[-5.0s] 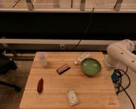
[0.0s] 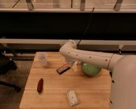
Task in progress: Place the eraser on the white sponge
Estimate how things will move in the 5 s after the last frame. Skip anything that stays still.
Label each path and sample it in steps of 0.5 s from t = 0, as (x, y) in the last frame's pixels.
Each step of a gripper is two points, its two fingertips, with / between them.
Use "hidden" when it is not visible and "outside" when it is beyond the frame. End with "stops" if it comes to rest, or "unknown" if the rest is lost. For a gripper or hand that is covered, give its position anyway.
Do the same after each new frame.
robot's right gripper: (75, 72)/(66, 62) (74, 73)/(65, 64) (74, 74)/(65, 65) (73, 73)/(64, 66) (73, 73)/(64, 65) (73, 73)/(64, 65) stops

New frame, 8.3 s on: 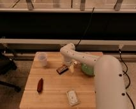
black eraser with orange label: (63, 69) (63, 69) (63, 69) (63, 69) (63, 69) (64, 71) (65, 71) (66, 71) (68, 72) (70, 76) (73, 80)
robot's right gripper: (72, 73)/(63, 66) (72, 73)/(63, 66) (72, 73)/(63, 66) (71, 74)/(62, 66) (69, 74)/(61, 67) (66, 72)/(62, 69) (65, 71)/(64, 71) (66, 70)/(66, 70) (68, 72)/(67, 71) (70, 75)/(69, 75) (73, 80)/(72, 79)

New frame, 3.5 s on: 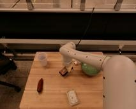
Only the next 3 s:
black eraser with orange label: (66, 71) (68, 72) (70, 76) (73, 80) (74, 83) (74, 87) (75, 89)
robot's right gripper: (66, 70)/(66, 70) (68, 72)/(67, 71) (70, 75)/(69, 75) (73, 80)/(72, 79) (73, 83)/(73, 83) (74, 87)/(73, 86) (75, 90)/(74, 89)

